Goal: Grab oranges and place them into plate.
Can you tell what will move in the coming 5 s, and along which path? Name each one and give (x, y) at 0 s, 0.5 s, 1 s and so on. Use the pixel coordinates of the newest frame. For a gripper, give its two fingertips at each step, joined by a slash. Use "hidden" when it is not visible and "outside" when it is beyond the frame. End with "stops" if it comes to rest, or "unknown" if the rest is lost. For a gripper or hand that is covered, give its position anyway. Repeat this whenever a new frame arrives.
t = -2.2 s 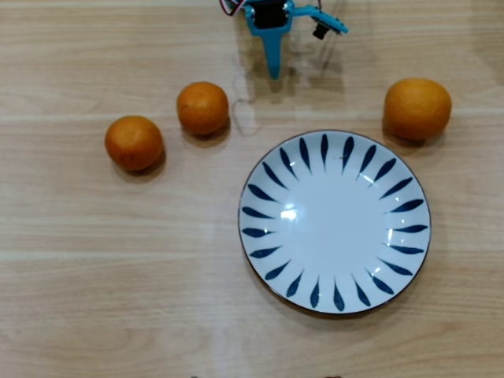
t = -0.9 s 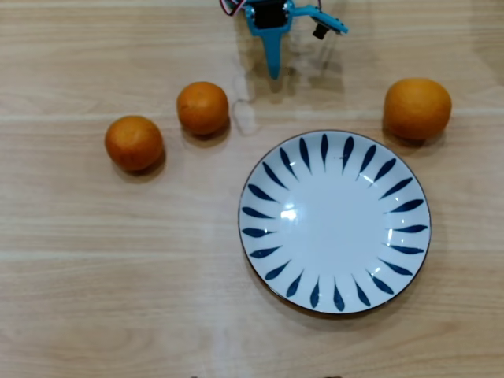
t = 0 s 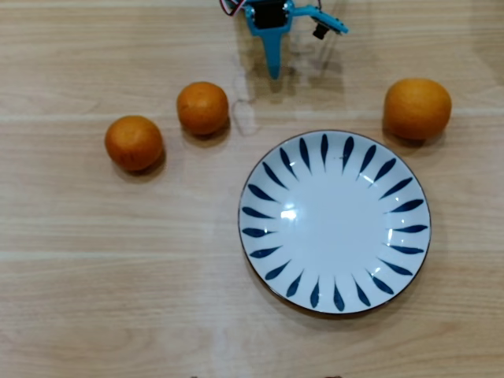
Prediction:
gripper: (273, 82)/(273, 82) (273, 82)/(273, 82) (268, 82)/(268, 82) (240, 47)/(240, 47) (185, 73)/(185, 73) (161, 109)/(161, 110) (151, 125)/(150, 124) (139, 112)/(115, 100) (154, 104)/(107, 80) (158, 136)/(113, 113) (162, 154)/(119, 132)

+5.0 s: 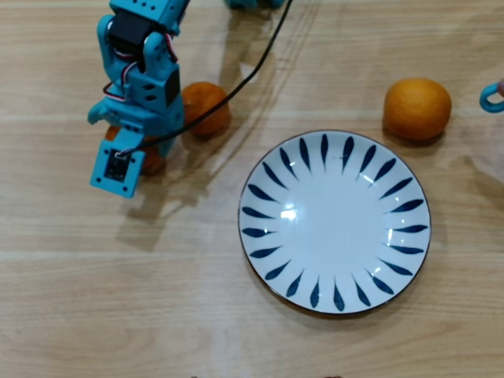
small orange: (134, 143) (135, 145) (141, 145) (190, 146) (286, 167) (371, 191) (367, 187) stops
gripper: (162, 154)/(119, 132) (161, 154)/(132, 139) (160, 153)/(135, 140) (193, 149)/(160, 139) (365, 157)/(327, 158) (383, 161)/(329, 165) (253, 105)/(207, 95) (237, 111)/(197, 99) (230, 120)/(192, 106) (231, 120)/(194, 107) (230, 120)/(197, 108)

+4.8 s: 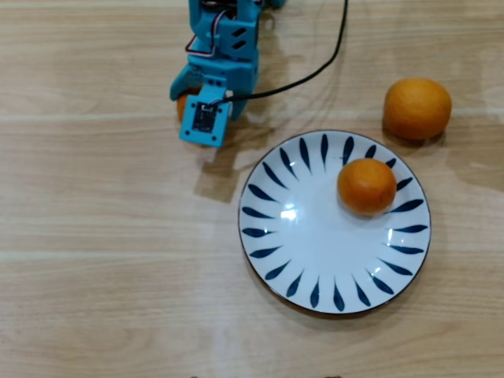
small orange: (202, 108) (202, 108) (204, 109) (242, 140) (320, 181) (272, 216) (317, 213) stops
gripper: (231, 120)/(194, 107) (230, 120)/(197, 108) (231, 122)/(200, 111) (259, 143)/(221, 138) (347, 186)/(305, 190) (353, 185)/(295, 191) (358, 57)/(309, 67) (414, 53)/(392, 57) (439, 74)/(391, 74) (457, 109)/(400, 108) (456, 110)/(390, 109)

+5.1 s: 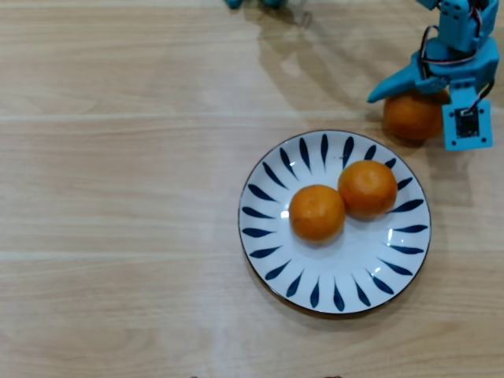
large orange: (417, 109) (417, 109) (418, 112) (418, 112) (415, 113) (411, 105) (409, 90) (406, 87) (402, 87) (402, 86) (396, 87)
gripper: (451, 112)/(386, 110) (448, 113)/(384, 110) (447, 116)/(395, 113) (447, 116)/(396, 113) (447, 116)/(395, 113) (434, 110)/(378, 115) (389, 83)/(328, 87) (442, 64)/(388, 59) (434, 94)/(384, 88) (433, 95)/(388, 89) (417, 89)/(371, 84)

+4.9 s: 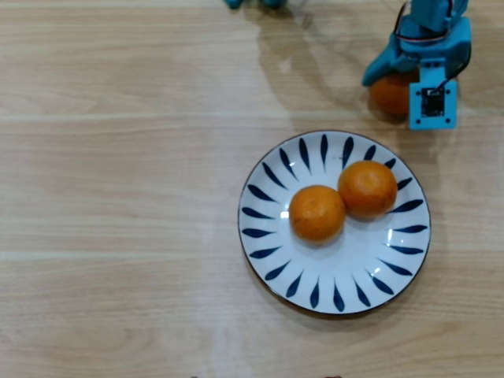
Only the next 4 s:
large orange: (402, 85) (361, 107) (304, 161) (314, 156) (323, 153) stops
gripper: (422, 91)/(376, 86) (383, 112)/(332, 114) (333, 167)/(281, 173) (343, 158)/(272, 168) (329, 115)/(276, 135) (271, 90)/(271, 90) (266, 89)/(266, 89) (268, 79)/(268, 79) (268, 79)/(268, 79)

